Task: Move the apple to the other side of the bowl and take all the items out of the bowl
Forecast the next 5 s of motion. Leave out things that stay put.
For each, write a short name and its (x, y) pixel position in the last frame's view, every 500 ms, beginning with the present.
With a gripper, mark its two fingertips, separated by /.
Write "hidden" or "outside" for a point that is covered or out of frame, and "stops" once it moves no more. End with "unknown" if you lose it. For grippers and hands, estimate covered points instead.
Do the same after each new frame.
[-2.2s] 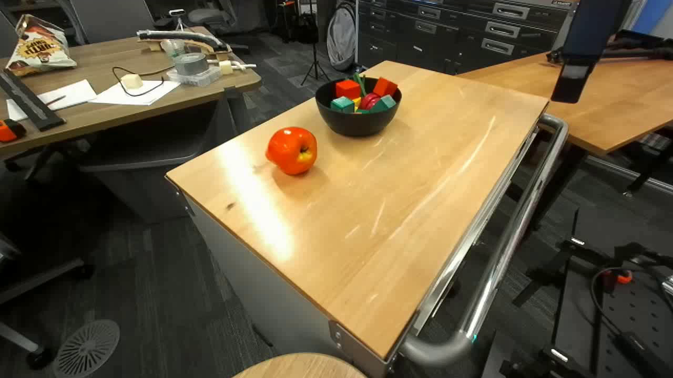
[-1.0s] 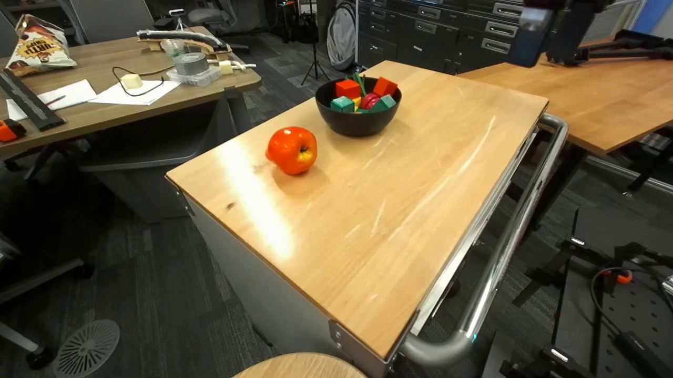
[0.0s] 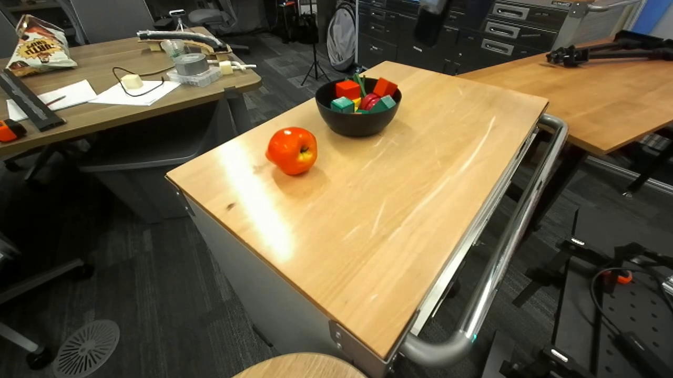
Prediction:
red apple: (291, 150) (291, 150) (291, 150) (291, 150) (292, 150) (294, 125) (333, 53) (406, 32) (422, 79) (410, 81) (421, 81)
gripper: (470, 28)/(427, 44) (347, 44)/(306, 67) (298, 76)/(261, 97) (306, 101)/(273, 123) (305, 136)/(274, 159) (305, 132)/(277, 151) (338, 25)/(306, 33) (439, 29)/(408, 34) (437, 83)/(407, 82) (424, 75)/(390, 68) (425, 28)/(387, 20)

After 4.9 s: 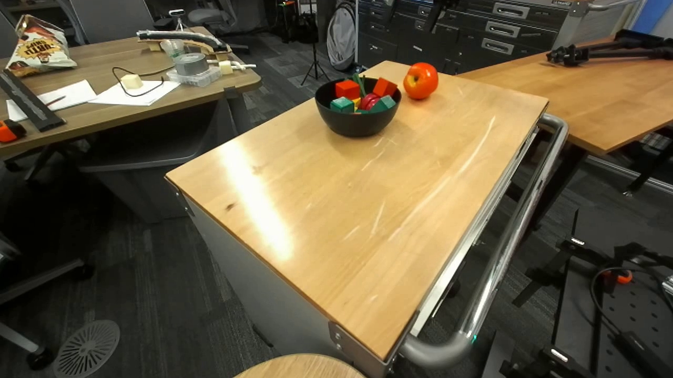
red cube: (385, 88) (385, 88) (385, 88) (385, 88) (385, 88) (377, 89) (367, 90) (356, 93) stops
gripper: (425, 33)/(388, 25) (424, 28)/(386, 22) (426, 40)/(393, 46) (405, 62)/(374, 72) (405, 82)/(381, 95) (398, 93)/(390, 98) (389, 82)/(384, 85) (383, 59)/(364, 74) (381, 66)/(356, 86) (375, 78)/(345, 95) (371, 90)/(341, 102)

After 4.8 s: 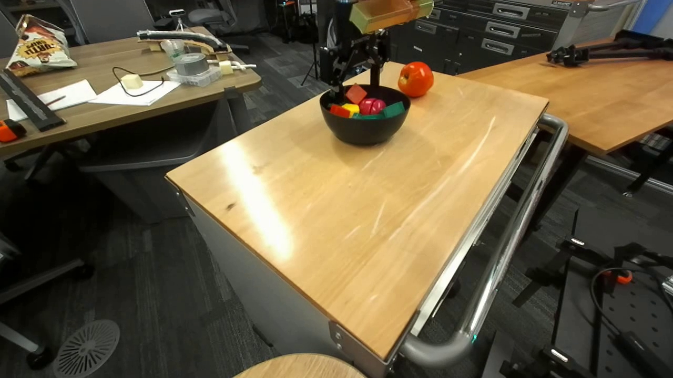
toy radish with green leaves: (364, 105) (363, 106) (364, 110) (319, 118) (273, 126) (277, 168) (281, 176) (283, 174) (282, 172) (279, 175) (274, 178)
red cube: (355, 93) (358, 95) (359, 98) (325, 92) (291, 87) (292, 128) (302, 143) (333, 163) (351, 174) stops
yellow block: (351, 111) hidden (349, 117) (343, 121) (338, 126) (338, 126) (338, 126) (340, 124) (344, 120) stops
green block: (393, 110) (397, 107) (394, 118) (378, 111) (362, 105) (362, 105) (362, 105) (363, 105) (371, 102) stops
gripper: (373, 88)/(342, 103) (364, 95)/(345, 102) (365, 102)/(350, 108) (348, 77)/(332, 83) (300, 91)/(281, 99) (296, 136)/(278, 148) (308, 146)/(291, 157) (325, 143)/(302, 160) (327, 123)/(290, 147) (331, 48)/(289, 61) (336, 61)/(296, 75)

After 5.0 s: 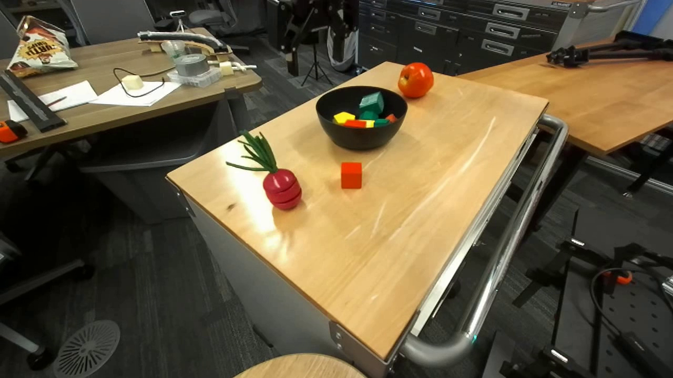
yellow block: (344, 120) (344, 120) (344, 120) (342, 120) (341, 120) (341, 120) (341, 120) (341, 120) (343, 122) (343, 110) (306, 42)
green block: (371, 102) (371, 102) (371, 102) (368, 102) (365, 102) (364, 103) (363, 104) (361, 105) (352, 105) stops
gripper: (336, 61)/(296, 75) (356, 82)/(331, 90) (366, 98)/(339, 106) (354, 115)/(343, 118) (359, 111)/(334, 116) (356, 114)/(335, 119) (359, 111)/(325, 119) (361, 118)/(323, 128) (355, 132)/(333, 138) (354, 118)/(335, 125) (318, 45)/(295, 48)

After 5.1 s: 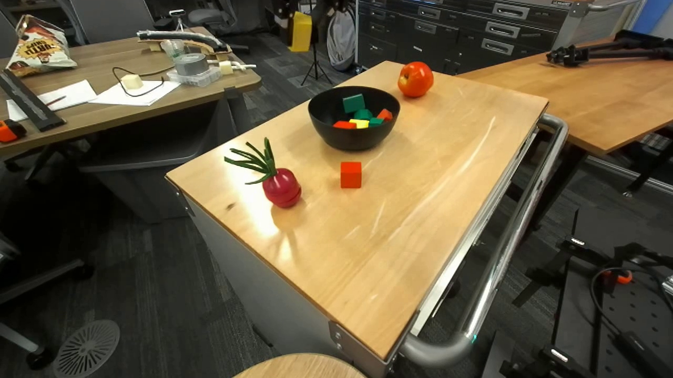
yellow block: (301, 33) (275, 127) (280, 164) stops
gripper: (310, 43)/(287, 46) (283, 133)/(262, 144) (285, 153)/(260, 172) (290, 83)/(254, 107) (353, 39)/(317, 55) (383, 44)/(346, 63) (383, 55)/(341, 70) (380, 59)/(338, 69) (374, 86)/(334, 98) (376, 100)/(341, 112) (371, 106)/(339, 118)

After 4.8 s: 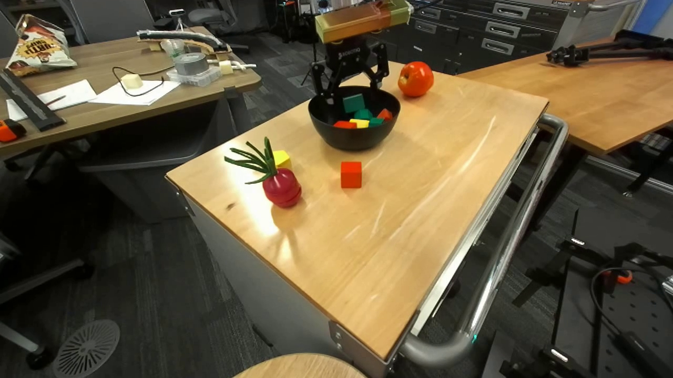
green block: (353, 103) (350, 103) (351, 79) (395, 83) (438, 88) (455, 101) (469, 115) (482, 129) stops
gripper: (375, 103)/(340, 115) (363, 114)/(344, 122) (364, 88)/(346, 97) (402, 36)/(383, 48) (444, 90)/(423, 96) (485, 142)/(463, 146) (509, 118)/(469, 127) (475, 52)/(438, 68) (412, 47)/(378, 72) (407, 67)/(375, 91) (388, 92)/(357, 112)

